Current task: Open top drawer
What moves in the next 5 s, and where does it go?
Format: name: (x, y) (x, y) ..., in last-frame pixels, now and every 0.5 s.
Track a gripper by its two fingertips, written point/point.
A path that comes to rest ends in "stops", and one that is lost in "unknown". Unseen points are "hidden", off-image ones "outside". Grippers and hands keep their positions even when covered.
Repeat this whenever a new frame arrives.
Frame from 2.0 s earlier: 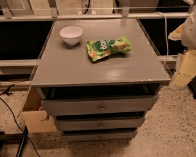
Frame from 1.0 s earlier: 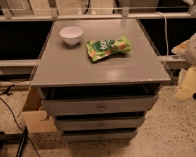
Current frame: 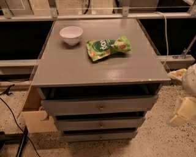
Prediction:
white robot gripper with yellow fingers: (168, 75)/(168, 124) (160, 83)/(161, 133) (154, 89)/(157, 137) (150, 94)/(153, 141) (145, 97)/(148, 142) (140, 96)/(144, 140) (135, 95)/(140, 138) (133, 93)/(137, 134) (130, 90)/(135, 130) (129, 89)/(133, 127) (128, 89)/(132, 125)

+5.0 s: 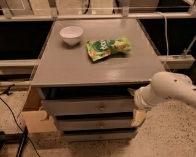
gray wooden drawer with brass knob: (100, 101) (100, 101) (100, 101) (100, 101) (100, 102) (100, 102) (100, 103) (100, 105) (101, 107) (101, 109) (101, 109)
white robot gripper with yellow fingers: (128, 89)/(132, 125) (127, 90)/(131, 126) (126, 91)/(131, 126) (127, 91)/(131, 128) (128, 92)/(132, 131) (129, 94)/(133, 133) (130, 96)/(136, 135) (131, 98)/(138, 136) (134, 102)/(145, 142) (135, 106)/(151, 147) (134, 110)/(153, 149)

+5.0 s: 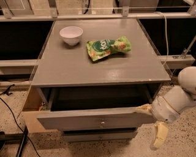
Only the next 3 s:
white robot gripper with yellow fingers: (134, 110)/(153, 149) (133, 104)/(150, 143) (131, 102)/(147, 139) (130, 101)/(145, 137) (128, 103)/(144, 139) (128, 104)/(145, 143) (129, 107)/(148, 147)

